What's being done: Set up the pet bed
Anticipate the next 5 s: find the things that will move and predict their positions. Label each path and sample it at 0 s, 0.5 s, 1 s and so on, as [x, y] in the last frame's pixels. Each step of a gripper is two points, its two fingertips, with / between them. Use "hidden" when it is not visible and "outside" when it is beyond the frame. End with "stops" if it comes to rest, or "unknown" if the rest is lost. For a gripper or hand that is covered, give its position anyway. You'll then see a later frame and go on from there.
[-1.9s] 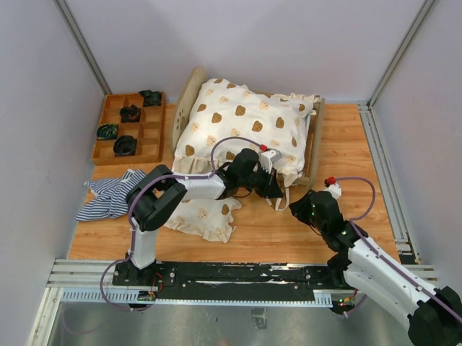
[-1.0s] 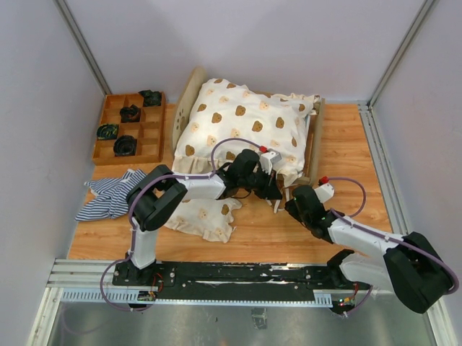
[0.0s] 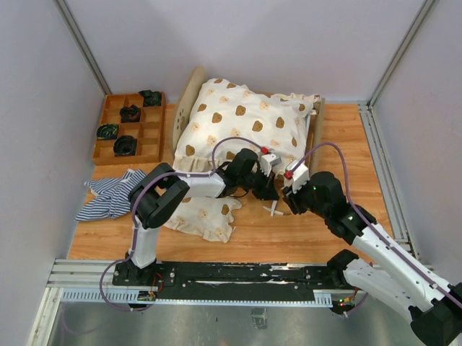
robot's left gripper: [279, 198]/[279, 198] [279, 197]/[279, 197] [280, 197]/[280, 197] [281, 197]/[281, 197] [281, 196]/[281, 196] [281, 196]/[281, 196] [279, 204]/[279, 204] [275, 211]/[278, 213] [276, 191]/[281, 194] [286, 186]/[291, 190] [292, 184]/[292, 184]
robot's right gripper: [283, 198]/[290, 191] [284, 219]/[284, 210] [282, 217]/[282, 208] [283, 213]/[283, 213] [297, 193]/[297, 192] [306, 190]/[306, 189] [308, 189]/[308, 189] [304, 189]/[304, 189] [305, 185]/[305, 184] [300, 188]/[300, 188] [301, 191]/[301, 191]

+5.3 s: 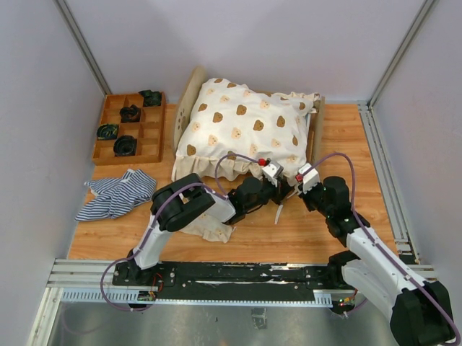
robot's left gripper: [294, 186]/[294, 186] [290, 181]/[295, 184] [296, 181]/[296, 181] [298, 186]/[298, 186] [289, 192]/[292, 194] [273, 193]/[277, 199] [268, 187]/[272, 199] [277, 188]/[277, 199] [280, 181]/[280, 189] [282, 183]/[281, 190] [285, 185]/[284, 187]
robot's right gripper: [301, 191]/[301, 190] [302, 193]/[302, 193] [303, 193]/[303, 192] [296, 190]/[296, 189] [291, 187]/[291, 186] [286, 190]/[286, 190] stops

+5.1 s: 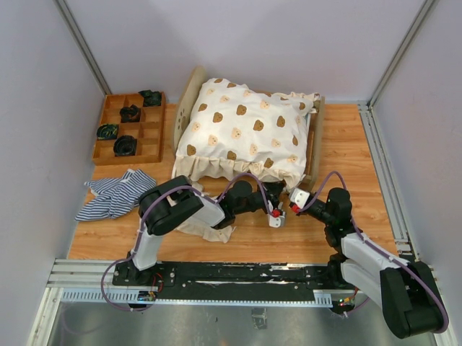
robot's left gripper: [285, 186]/[284, 187] [283, 186]/[283, 186] [281, 185]/[281, 185] [285, 185]/[285, 185] [285, 187]/[285, 187] [281, 188]/[281, 188] [255, 187]/[255, 187] [246, 182]/[246, 182] [251, 188]/[252, 188] [257, 199]/[273, 206] [219, 168]/[242, 172]
robot's right gripper: [286, 191]/[286, 191] [286, 187]/[289, 183] [296, 189]/[303, 187] [283, 206]/[293, 205] [286, 200]/[288, 200] [316, 189]/[317, 189] [325, 187]/[325, 187] [332, 184]/[333, 184] [326, 189]/[327, 190] [310, 191]/[323, 194] [288, 190]/[301, 193]

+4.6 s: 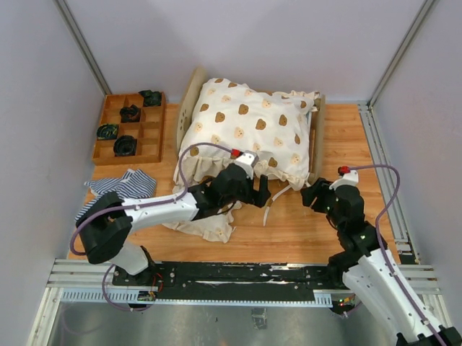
robot's left gripper: [249, 185]/[270, 193] [215, 167]/[237, 171] [209, 167]/[229, 169] [203, 164]/[221, 165] [224, 172]/[240, 175] [218, 176]/[232, 176] [227, 176]/[238, 176] [235, 178]/[247, 179] [240, 176]/[252, 177] [241, 170]/[241, 170] [223, 175]/[238, 178]
robot's right gripper: [303, 190]/[316, 192] [292, 188]/[302, 190] [313, 181]/[314, 181] [318, 181]/[319, 181] [290, 180]/[301, 177] [262, 176]/[273, 167] [269, 169]/[269, 168] [268, 181]/[269, 180] [268, 181]/[269, 180] [277, 177]/[278, 177] [275, 189]/[284, 182]

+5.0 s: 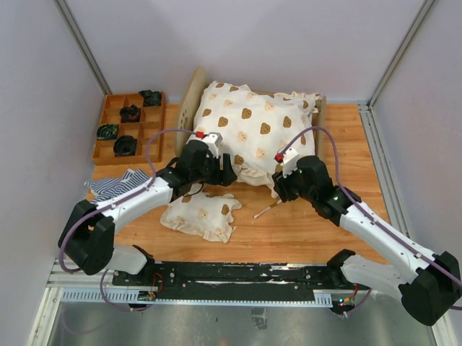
large bear-print ruffled cushion: [253, 137] [253, 138] [253, 138] [253, 138] [253, 138] [256, 137] [262, 136] [267, 135] stops
wooden pet bed frame: [250, 130] [250, 130] [250, 130] [250, 130] [250, 130] [252, 130] [260, 128] [265, 127] stops
robot's left gripper: [221, 174]/[237, 177] [192, 143]/[213, 144] [166, 137]/[189, 135] [178, 158]/[197, 158] [177, 158]/[198, 157] [181, 159]/[201, 160] [183, 161]/[202, 162] [195, 173]/[210, 174] [199, 178]/[203, 178] [204, 161]/[204, 161] [206, 153]/[206, 153]
robot's right gripper: [275, 187]/[284, 180] [304, 154]/[324, 150] [322, 158]/[330, 158] [332, 159]/[333, 158] [326, 144]/[337, 145] [317, 165]/[322, 165] [334, 157]/[337, 157] [338, 146]/[350, 147] [301, 151]/[312, 150] [257, 165]/[267, 161] [220, 177]/[230, 165]

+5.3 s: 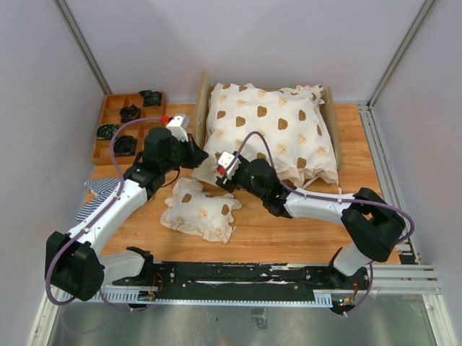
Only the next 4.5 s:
large bear-print ruffled cushion: [266, 135] [267, 135] [272, 132] stops
robot's left gripper: [208, 154]/[208, 154] [210, 155]/[210, 155] [206, 142]/[212, 143] [208, 160]/[216, 164] [214, 161]/[222, 165] [222, 161]/[222, 161] [215, 128]/[215, 128] [211, 121]/[211, 121] [208, 139]/[213, 142] [198, 145]/[211, 149]
robot's right gripper: [216, 177]/[225, 161] [213, 165]/[214, 163] [233, 144]/[233, 144] [238, 139]/[239, 139] [239, 139]/[239, 139] [239, 139]/[239, 139] [240, 139]/[240, 138] [240, 140]/[240, 139] [239, 141]/[239, 141] [233, 140]/[233, 139]

